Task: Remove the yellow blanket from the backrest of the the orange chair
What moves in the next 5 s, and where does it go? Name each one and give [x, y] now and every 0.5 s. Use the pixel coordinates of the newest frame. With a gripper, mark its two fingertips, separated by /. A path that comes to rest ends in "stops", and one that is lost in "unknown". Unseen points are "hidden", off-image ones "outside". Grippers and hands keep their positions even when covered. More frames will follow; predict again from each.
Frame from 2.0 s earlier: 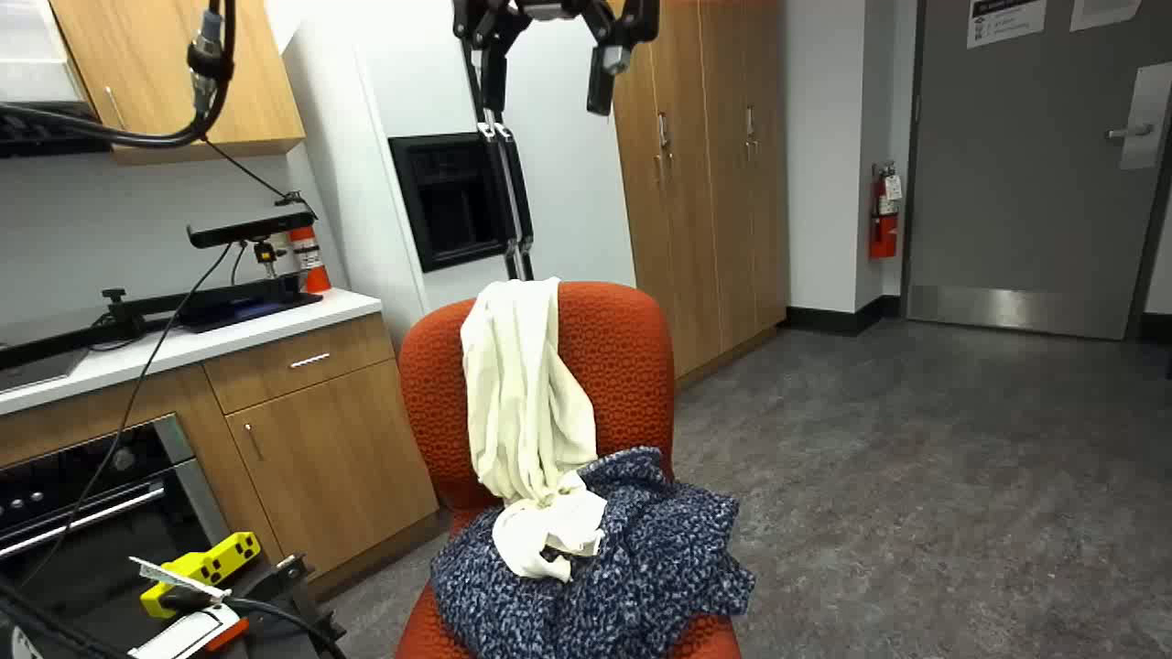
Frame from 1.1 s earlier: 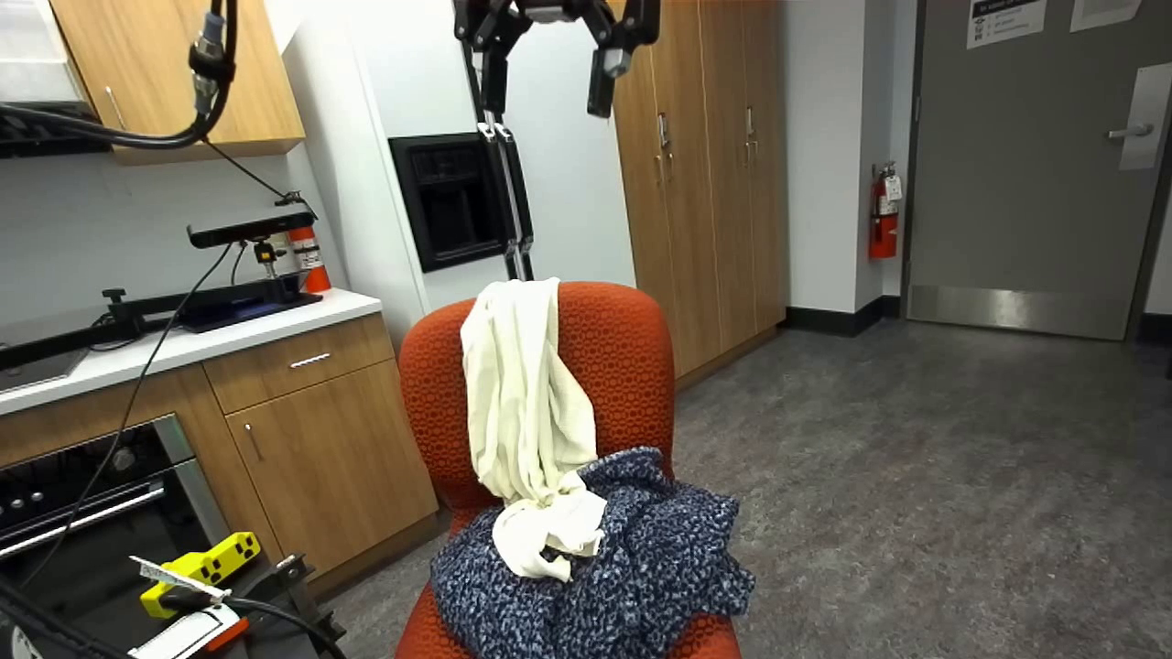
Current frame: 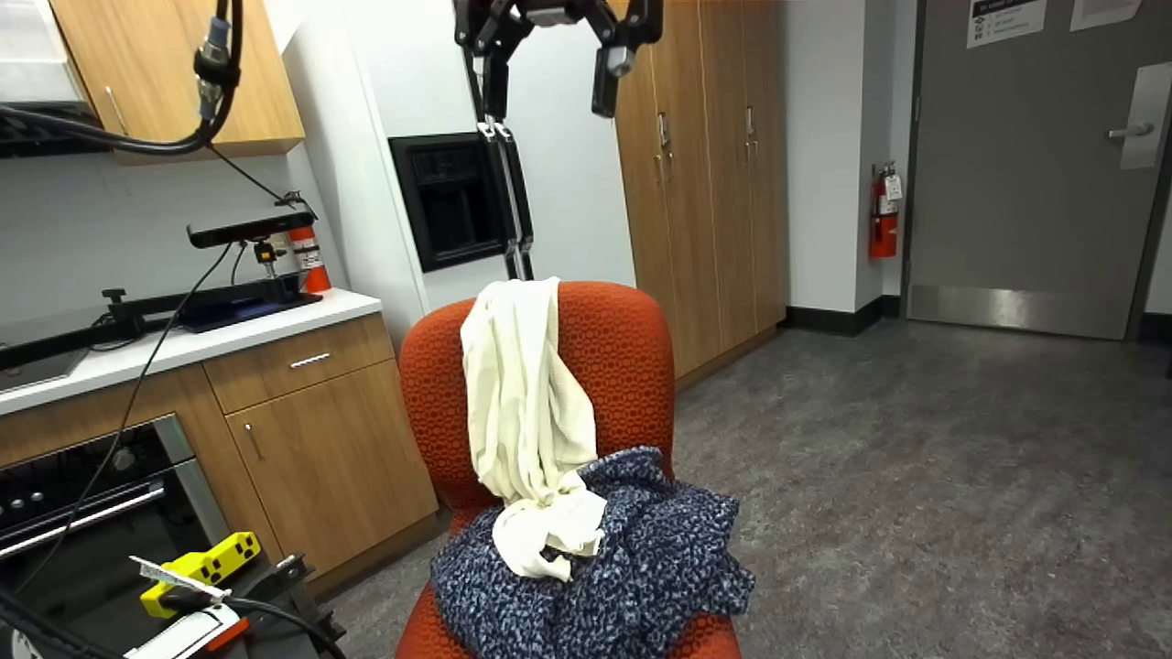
gripper: [604, 113]/[502, 117] [610, 110]/[503, 116] [610, 112]/[503, 117] [623, 114]/[513, 118] [611, 136]/[507, 127] [609, 142]/[505, 131] [562, 165]/[469, 137] [591, 110]/[505, 85] [592, 113]/[506, 86] [557, 169]/[483, 148] [540, 229]/[472, 219]

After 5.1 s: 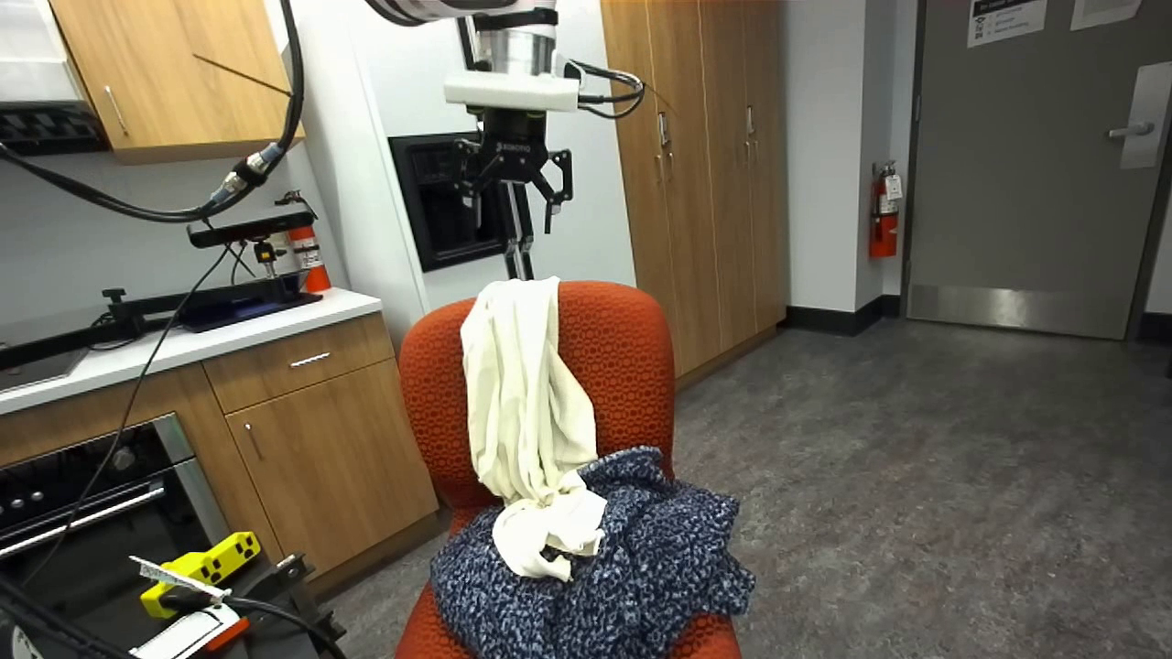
pale yellow blanket: [533, 427] [533, 427] [533, 427] [533, 427] [533, 427] [533, 427] [533, 427] [538, 428] [544, 413] [539, 354] [524, 265]
gripper: [547, 235]/[482, 230] [552, 238]/[488, 238] [544, 247]/[484, 249] [532, 252]/[479, 257] [536, 276]/[487, 282] [527, 285]/[480, 290] [524, 293]/[488, 297] [521, 295]/[509, 296] [529, 267]/[525, 268] [524, 166]/[520, 167] [478, 54]/[474, 57]

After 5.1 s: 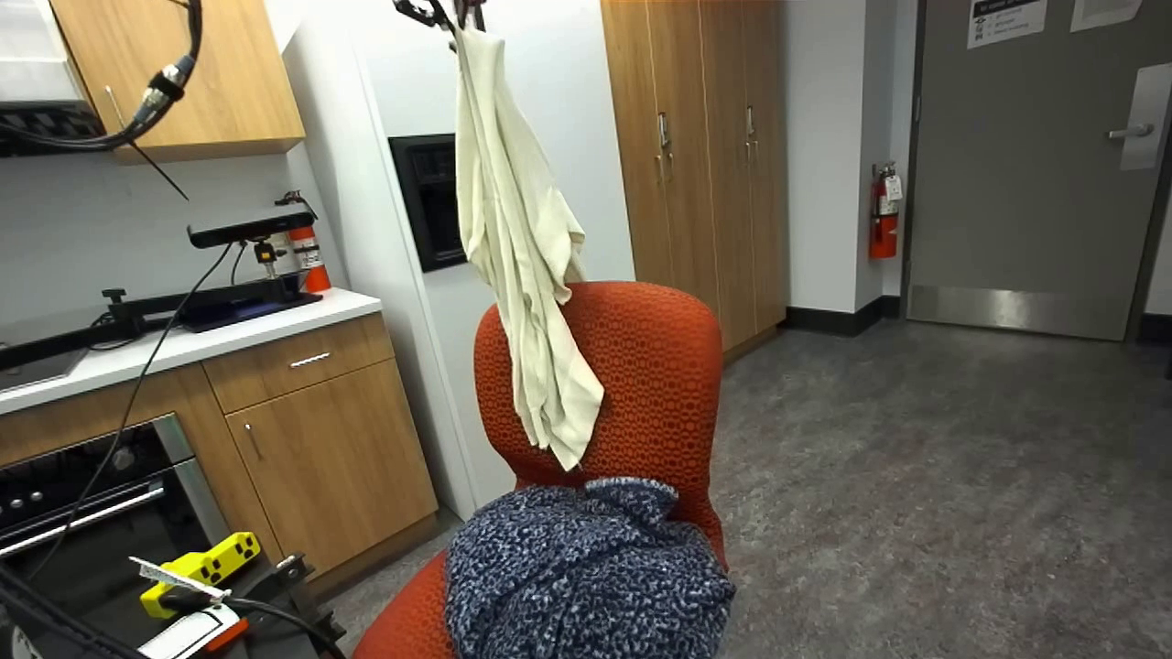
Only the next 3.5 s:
pale yellow blanket: [522, 253] [473, 218] [431, 193] [435, 227] [402, 230] [412, 234] [440, 326] [467, 461]
gripper: [467, 38]/[462, 41] outside outside outside outside outside outside outside

